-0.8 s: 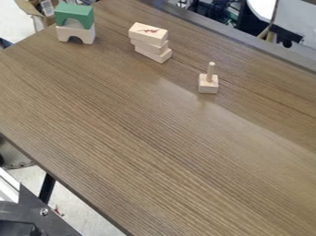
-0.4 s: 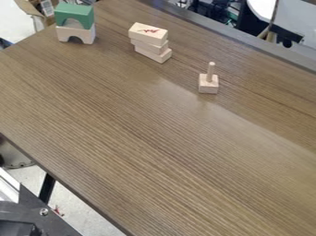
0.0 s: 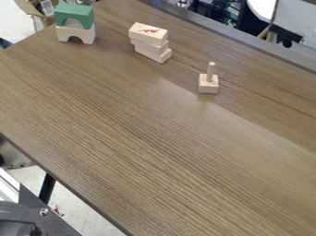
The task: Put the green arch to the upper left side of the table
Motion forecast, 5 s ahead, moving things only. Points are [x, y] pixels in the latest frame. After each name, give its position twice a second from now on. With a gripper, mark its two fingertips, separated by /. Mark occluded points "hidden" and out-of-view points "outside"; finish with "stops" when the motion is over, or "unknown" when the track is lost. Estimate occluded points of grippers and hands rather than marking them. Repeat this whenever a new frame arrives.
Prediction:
black robot gripper: outside outside outside outside outside outside outside [63, 17]/[72, 6] [60, 30]/[66, 17] [61, 26]/[66, 16] outside

